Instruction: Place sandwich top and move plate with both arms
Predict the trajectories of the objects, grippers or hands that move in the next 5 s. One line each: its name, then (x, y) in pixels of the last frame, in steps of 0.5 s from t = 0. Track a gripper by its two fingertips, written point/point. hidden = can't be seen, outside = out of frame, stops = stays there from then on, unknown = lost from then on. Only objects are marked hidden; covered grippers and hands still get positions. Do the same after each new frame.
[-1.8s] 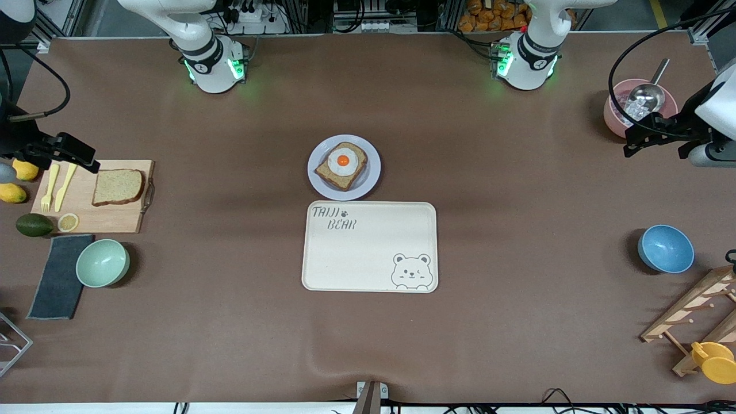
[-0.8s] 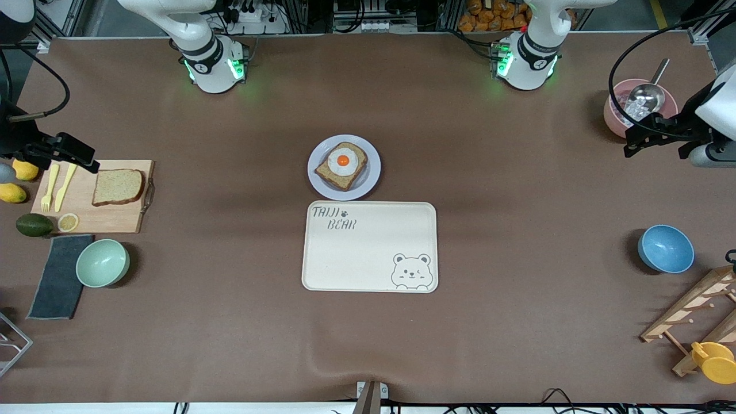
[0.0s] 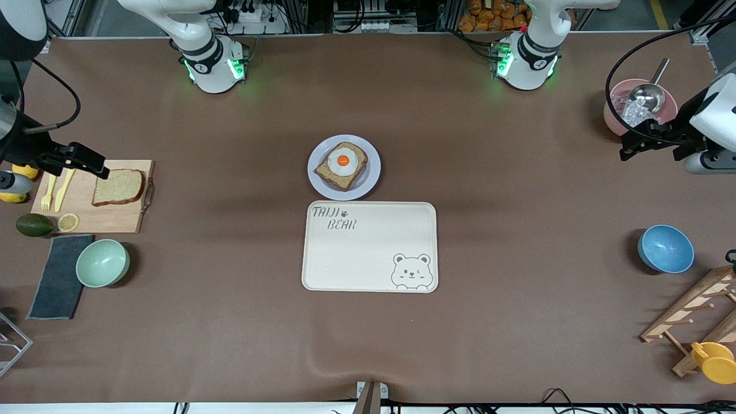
robot's right gripper: (62, 172)/(105, 175) (55, 184)/(94, 189) (34, 191)/(70, 193) (37, 188)/(70, 186) (40, 184)/(71, 182) (55, 189)/(82, 184) (70, 191)/(92, 185) (80, 193)/(100, 188) (89, 193)/(105, 188) (95, 194)/(103, 191) (98, 194)/(103, 192)

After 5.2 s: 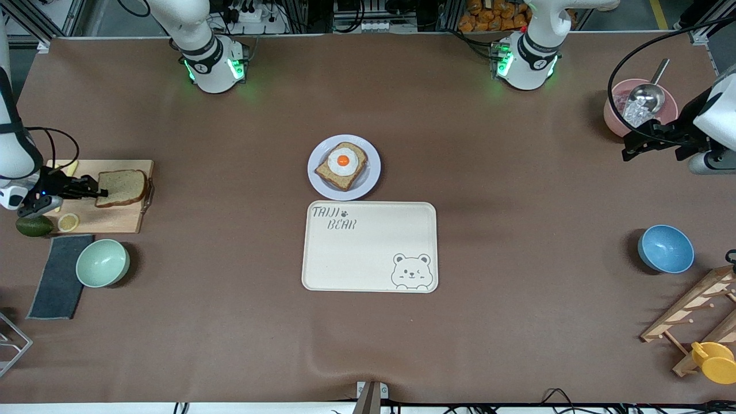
plain bread slice: (122, 187) (139, 186) (156, 185) (173, 184) (215, 178) (269, 175) (302, 168) (320, 162) (337, 156) stops
robot's left gripper: (626, 157)/(675, 156) (626, 157)/(674, 156) (624, 157)/(672, 157) (618, 158)/(664, 157) (614, 159)/(660, 158) (612, 159)/(657, 159) (609, 161)/(653, 161) stops
robot's right gripper: (100, 195)/(104, 193) (101, 198)/(103, 197) (115, 190)/(117, 189) (148, 192)/(150, 191) (193, 186)/(195, 185) (245, 181)/(248, 180) (282, 174)/(285, 173) (306, 166)/(309, 165) (316, 161)/(319, 161) (320, 161)/(322, 160) (321, 163)/(325, 162)

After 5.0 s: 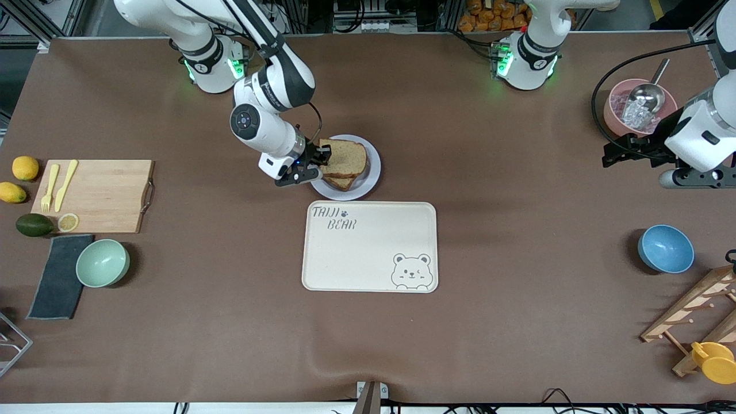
robot's left gripper: (605, 163)/(649, 163) (604, 164)/(648, 164) (604, 165)/(648, 165) (604, 166)/(648, 165) (604, 166)/(647, 165) (602, 169)/(636, 170) (571, 177)/(595, 181) (538, 185)/(555, 190) (502, 193)/(517, 197) (478, 194)/(486, 200) (459, 193)/(467, 198)
robot's right gripper: (321, 163)/(325, 162) (318, 164)/(328, 161) (313, 165)/(325, 162) (309, 167)/(326, 163) (280, 175)/(308, 169) (214, 197)/(246, 191) (136, 210)/(171, 205) (75, 209)/(116, 202) (1, 164)/(52, 159) outside/(48, 166) (1, 168)/(53, 167)

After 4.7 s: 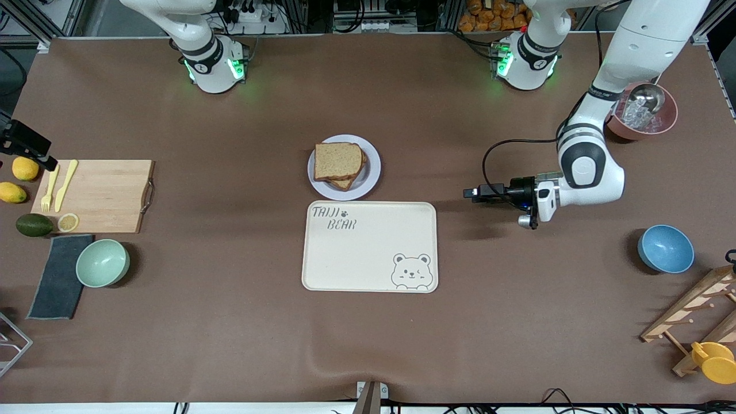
robot's left gripper: (464, 195)/(472, 199) (453, 192)/(462, 197) (440, 193)/(449, 197) (419, 176)/(429, 183) (398, 166)/(406, 175) (387, 164)/(393, 173) (379, 163)/(384, 171) (374, 165)/(379, 171) (371, 168)/(373, 170) (371, 169)/(371, 170) (364, 168)/(364, 169)
robot's right gripper: (1, 168)/(53, 167) (4, 166)/(55, 165) (10, 161)/(60, 161) (14, 161)/(64, 161) (15, 161)/(64, 160) (16, 160)/(65, 160) stops

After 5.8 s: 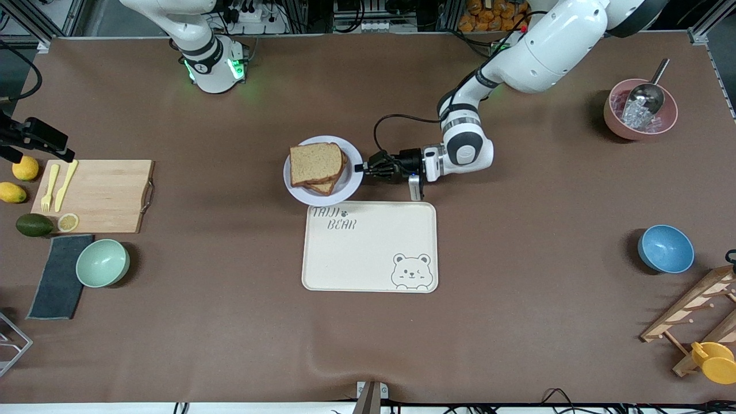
plain bread slice: (316, 163) (330, 196) (367, 223) (376, 237) (381, 242) stops
round lavender plate: (323, 170) (338, 202) (375, 227) (384, 241) (389, 245) (393, 246) (388, 242) stops
bread slice with fried egg: (321, 169) (335, 201) (372, 227) (380, 241) (386, 245) (390, 245) (385, 241) stops
robot's left gripper: (355, 168)/(355, 169) (371, 197)/(371, 198) (410, 222)/(410, 222) (414, 233)/(414, 233) (422, 239)/(422, 239) (424, 239)/(425, 239) (420, 236)/(420, 237) (418, 233)/(419, 237) (424, 231)/(425, 239) (427, 233)/(429, 239) (436, 236)/(439, 240)

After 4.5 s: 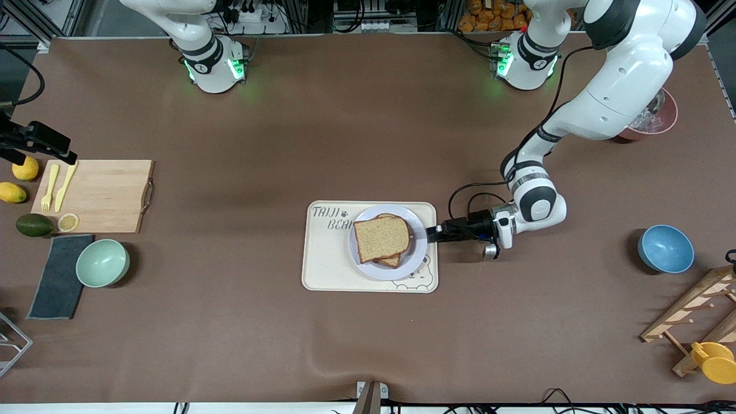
robot's left gripper: (428, 233)/(430, 239) (436, 236)/(439, 240) (452, 235)/(460, 239) (468, 237)/(482, 241) (479, 238)/(498, 243) (501, 239)/(526, 245) (525, 238)/(556, 247) (556, 233)/(595, 243) (568, 217)/(611, 228) (591, 180)/(641, 191) (604, 150)/(657, 158)

